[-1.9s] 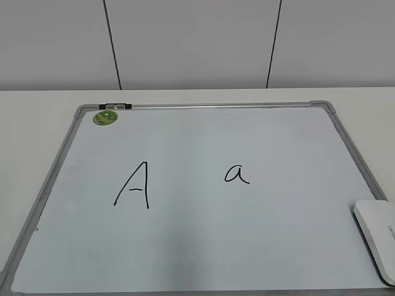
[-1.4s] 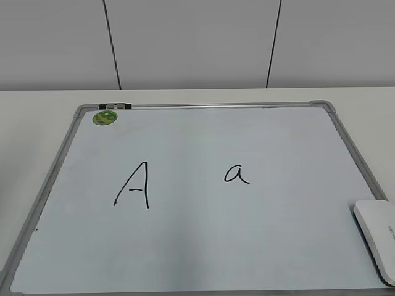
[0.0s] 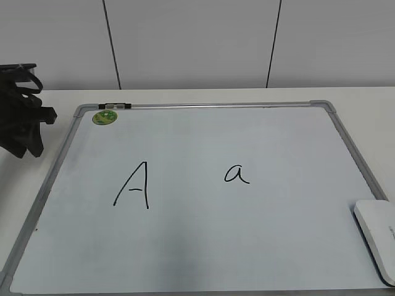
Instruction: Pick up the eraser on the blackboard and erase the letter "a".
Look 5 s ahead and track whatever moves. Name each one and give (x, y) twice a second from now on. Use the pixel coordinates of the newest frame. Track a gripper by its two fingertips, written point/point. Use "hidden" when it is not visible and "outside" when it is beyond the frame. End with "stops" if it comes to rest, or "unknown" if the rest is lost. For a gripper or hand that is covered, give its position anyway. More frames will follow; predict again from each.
white board eraser: (386, 242) (386, 242) (386, 242) (386, 242) (386, 242) (386, 242) (386, 242) (386, 242) (386, 242) (386, 238) (386, 227)
robot's left gripper: (40, 143)/(55, 142) (48, 161)/(62, 161) (54, 171)/(67, 170) (62, 170)/(64, 170) stops
robot's right gripper: outside outside outside outside outside outside outside (384, 226)/outside (370, 242)/outside (369, 247)/outside (373, 247)/outside

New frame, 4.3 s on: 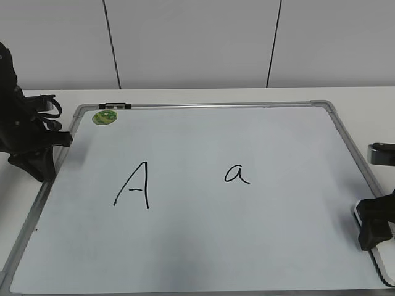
white board eraser: (386, 242) (386, 231) (386, 220) (328, 184) (281, 158) (267, 162) (245, 170) (220, 179) (233, 172) (281, 160) (329, 158)
robot's right gripper: (367, 248)/outside (373, 247)/outside (371, 232)/outside (321, 185)/(353, 183) (263, 153)/(290, 150) (252, 160)/(278, 156) (237, 171)/(262, 166) (190, 192)/(216, 185) (219, 174)/(244, 171) (248, 152)/(274, 152) (300, 126)/(331, 123)

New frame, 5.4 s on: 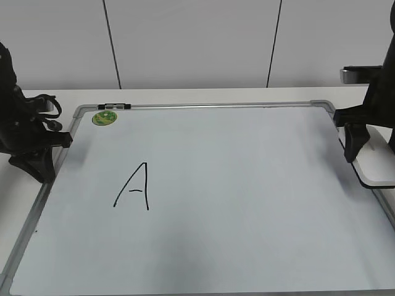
white board eraser: (371, 157) (369, 170) (362, 178) (357, 175) (355, 174) stops
robot's left gripper: (62, 173)/(65, 173) (62, 173)/(65, 173) (62, 173)/(65, 173) (62, 173)/(65, 173) (62, 173)/(65, 173) (62, 173)/(65, 173) (53, 173)/(66, 172) (23, 147)/(56, 148) (7, 119)/(40, 120) outside outside
robot's right gripper: (352, 158)/(385, 158) (349, 176)/(380, 176) (345, 181)/(375, 182) (340, 175)/(370, 176) (339, 174)/(368, 175) (333, 172)/(370, 173) (336, 143)/(374, 143) (339, 143)/(372, 144) (355, 108)/(388, 110) (374, 88)/outside outside

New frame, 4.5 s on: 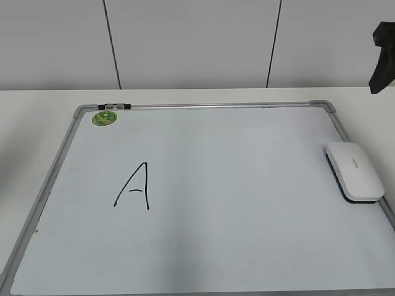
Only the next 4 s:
robot's right gripper: (374, 88)/outside outside outside stops

